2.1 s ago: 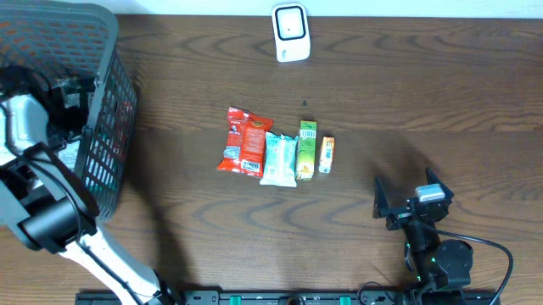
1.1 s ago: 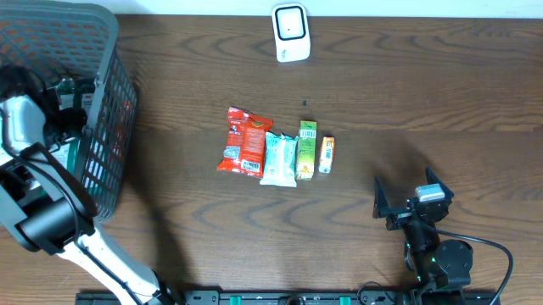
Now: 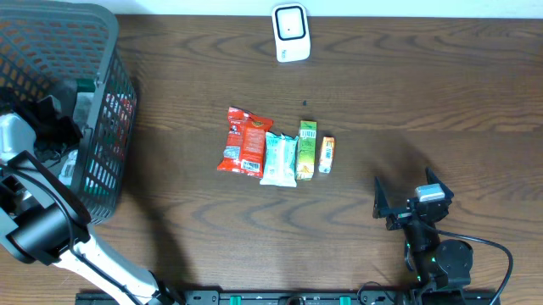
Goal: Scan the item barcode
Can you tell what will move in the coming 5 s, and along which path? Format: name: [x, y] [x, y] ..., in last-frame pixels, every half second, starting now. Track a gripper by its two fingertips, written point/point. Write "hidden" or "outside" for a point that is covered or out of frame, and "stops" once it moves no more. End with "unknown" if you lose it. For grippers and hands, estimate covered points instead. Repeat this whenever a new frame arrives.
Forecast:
green 3M glove package: [68, 132] [68, 131] [59, 107] [56, 98] [51, 96] [45, 87] [41, 75] [36, 62] [97, 76] [202, 106] [248, 126]
robot's left gripper: [76, 145]/[85, 140] [80, 139]/[81, 138] [39, 104]/[40, 103] [38, 104]/[39, 104] [37, 104]/[39, 103] [34, 100]/[35, 99] [21, 92]/[23, 91] outside [99, 71]/[100, 70] [209, 115]/[211, 115] [237, 127]/[238, 126]

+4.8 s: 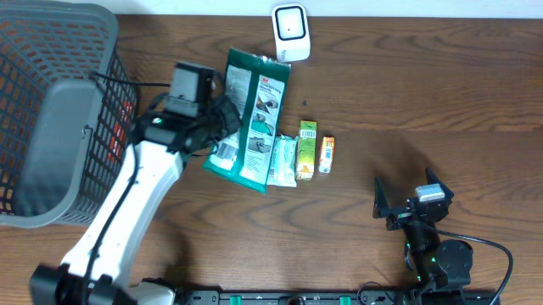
green 3M glove package: [248, 119] [249, 136] [252, 148] stops
robot's left gripper: [233, 119]/[234, 119] [237, 134]/[238, 133] [225, 144]/[247, 134] [181, 106]/[215, 99] [132, 98]/[172, 84] stops
robot's right gripper: [378, 179]/[424, 170] [378, 179]/[424, 170] [378, 179]/[424, 170] [378, 179]/[424, 170] [378, 179]/[424, 170] [378, 179]/[424, 170] [378, 179]/[424, 170] [378, 179]/[424, 170] [378, 179]/[424, 170] [377, 179]/[423, 171] [393, 172]/[444, 163]

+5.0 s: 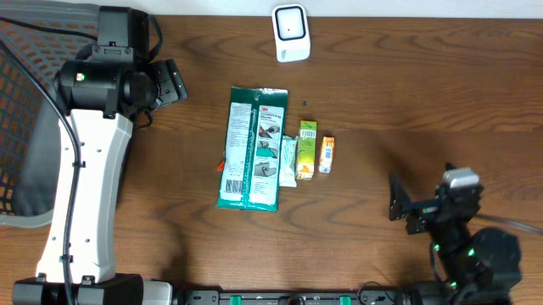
small orange and white packet: [327, 154] [327, 154] [327, 154] [327, 154] [327, 154] [327, 154] [327, 154] [329, 154] [356, 151] [385, 143] [385, 145]
robot's right gripper: [393, 172]/[444, 163] [390, 130]/[441, 121] [350, 120]/[369, 119] [333, 131]/[355, 133] [327, 143]/[346, 144] [326, 144]/[342, 146] [320, 151]/[333, 152] [324, 150]/[334, 151] [345, 152]/[352, 152] [386, 138]/[394, 138] [375, 147]/[387, 148]

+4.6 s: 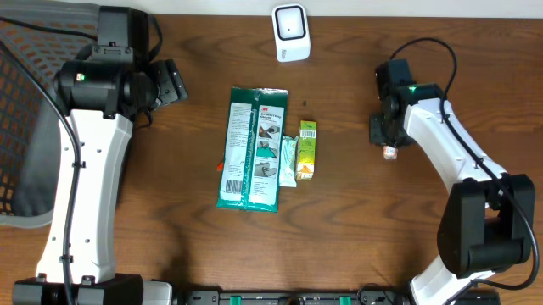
small orange and white packet: [390, 141] [384, 145] [377, 149] [374, 151] [374, 151] [373, 150] [371, 150] [369, 149] [369, 150] [370, 147] [367, 145]
robot's right gripper: [387, 138]/[394, 138] [373, 147]/[385, 148] [358, 150]/[370, 150] [386, 134]/[399, 137] [382, 147]/[394, 150] [374, 155]/[385, 156] [371, 146]/[382, 147] [374, 147]/[383, 148] [373, 152]/[379, 153] [375, 148]/[382, 149] [369, 142]/[378, 143]

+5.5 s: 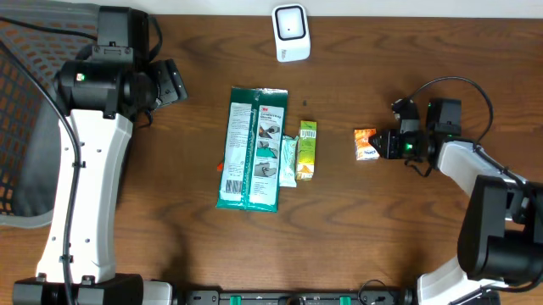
small orange and white packet: [367, 144] [369, 142] [372, 146] hidden hidden hidden hidden hidden [379, 152] hidden hidden
robot's right gripper: [371, 140]/[380, 140] [372, 142]/[375, 142] [384, 138]/[384, 138] [374, 150]/[374, 150] [371, 152]/[371, 152] [372, 152]/[372, 152] [370, 155]/[370, 155] [365, 153]/[365, 153] [382, 149]/[382, 149] [374, 157]/[380, 155] [364, 150]/[378, 145]

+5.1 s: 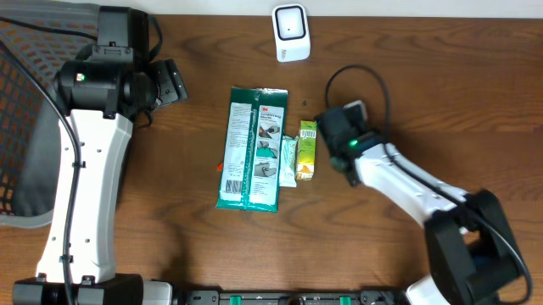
small orange and white packet: hidden [378, 150] [378, 150] [378, 150] [378, 150] [378, 150] [379, 150] [384, 120] [384, 49] [313, 24] [294, 15]
robot's right gripper: [366, 143]/[381, 138] [376, 137]/[396, 136] [366, 144]/[387, 141] [366, 151]/[383, 148] [369, 149]/[381, 146] [369, 149]/[381, 147] [372, 150]/[379, 148] [380, 127]/[383, 127] [383, 47]/[388, 47] [310, 28]/[314, 27] [294, 20]/[297, 19]

